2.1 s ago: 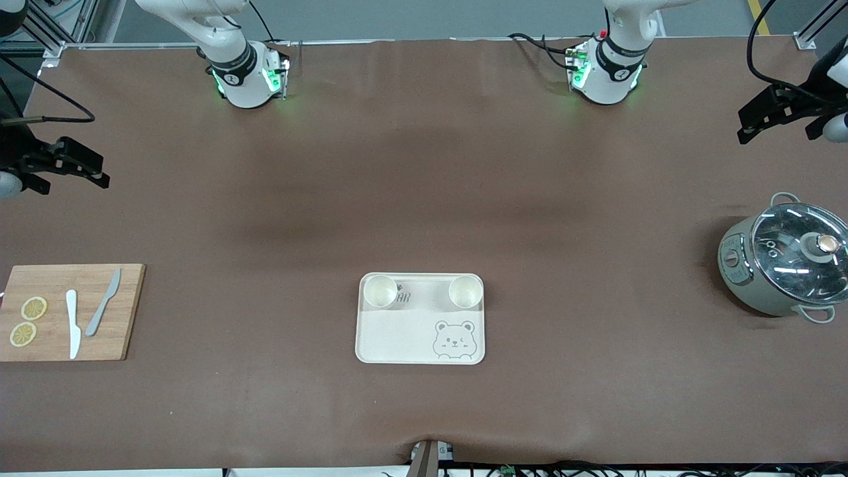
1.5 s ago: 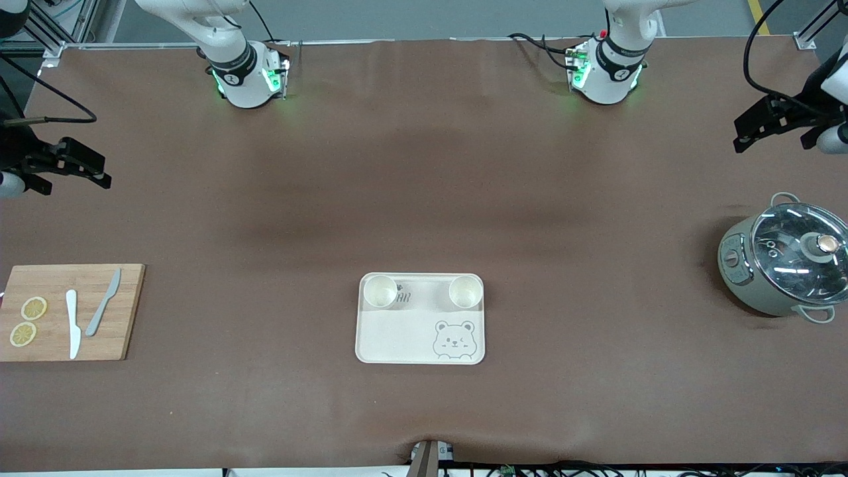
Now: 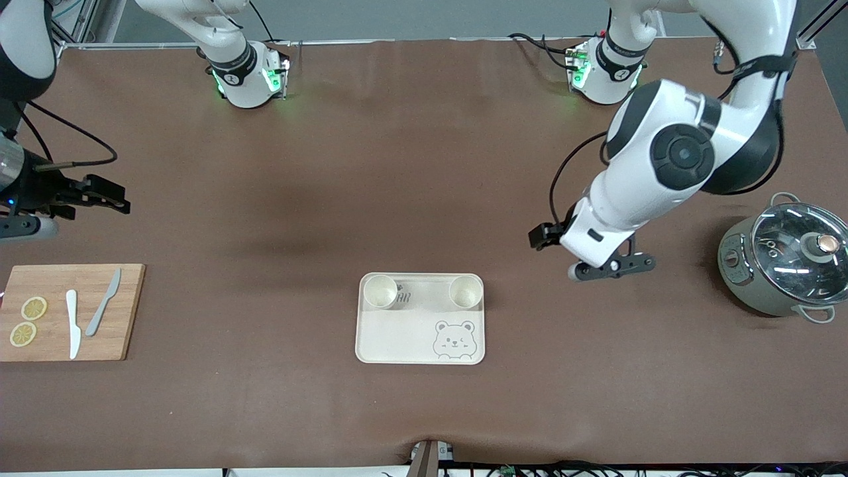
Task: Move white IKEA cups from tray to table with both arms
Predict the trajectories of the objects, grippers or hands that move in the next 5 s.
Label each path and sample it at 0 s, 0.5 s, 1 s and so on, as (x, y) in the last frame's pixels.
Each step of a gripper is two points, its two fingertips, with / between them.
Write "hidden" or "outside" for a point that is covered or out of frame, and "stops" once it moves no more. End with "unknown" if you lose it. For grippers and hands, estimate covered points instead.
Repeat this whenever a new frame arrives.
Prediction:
white cup: (382, 291) (382, 291) (382, 291) (382, 291) (382, 291) (382, 291) (382, 292) (383, 293) (380, 293) (357, 286) (289, 260)
white cup: (465, 291) (465, 291) (465, 291) (465, 291) (466, 293) (490, 298) (547, 294) (582, 278) (609, 263) (605, 256) (611, 252)
robot's left gripper: (539, 246)/(583, 240) (499, 275)/(539, 268) (473, 283)/(509, 276) (470, 285)/(491, 282) (474, 285)/(475, 284) (503, 298)/(504, 298) (568, 286)/(569, 286) (599, 271)/(600, 271) (628, 258)/(629, 258) (616, 252)/(617, 252) (626, 246)/(627, 245)
robot's right gripper: (78, 215)/(128, 210) (90, 242)/(138, 238) (126, 265)/(168, 266) (191, 281)/(230, 289) (248, 277)/(282, 295) (312, 272)/(342, 293) (341, 268)/(368, 289) (362, 272)/(382, 290) (373, 285)/(374, 286) (348, 279)/(349, 280) (257, 269)/(257, 269)

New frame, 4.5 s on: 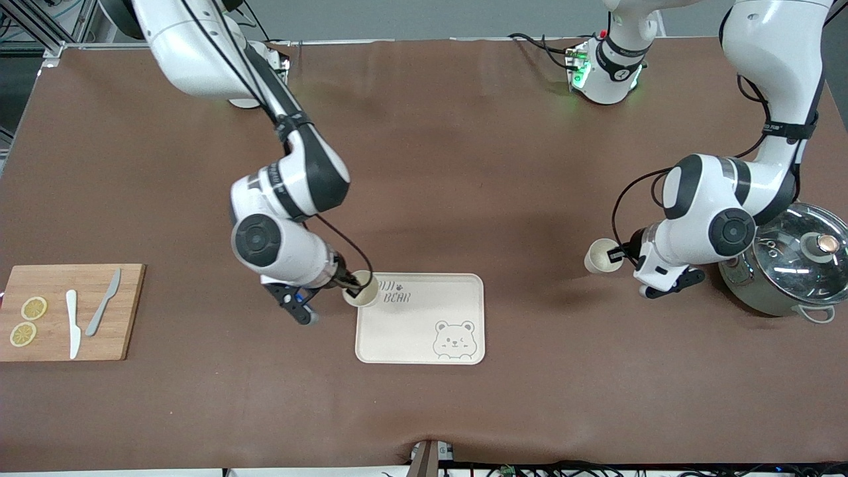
white cup: (360, 288) (292, 262) (225, 236) (196, 231) stops
robot's left gripper: (617, 252)/(618, 252) (625, 246)/(626, 246) (629, 245)/(630, 245) (624, 254)/(645, 247) (650, 253)/(686, 241) (698, 237)/(744, 229) (724, 214)/(778, 210) (744, 197)/(802, 194) (750, 187)/(811, 183) (751, 172)/(813, 168) (731, 150)/(791, 148)
robot's right gripper: (352, 279)/(352, 279) (260, 271)/(261, 271) (208, 233)/(209, 233) (181, 228)/(182, 228) (173, 234)/(174, 234) (173, 233)/(180, 233) (162, 234)/(185, 234) (94, 248)/(132, 247) (60, 255)/(113, 249) (48, 200)/(105, 197) (57, 178)/(110, 175)

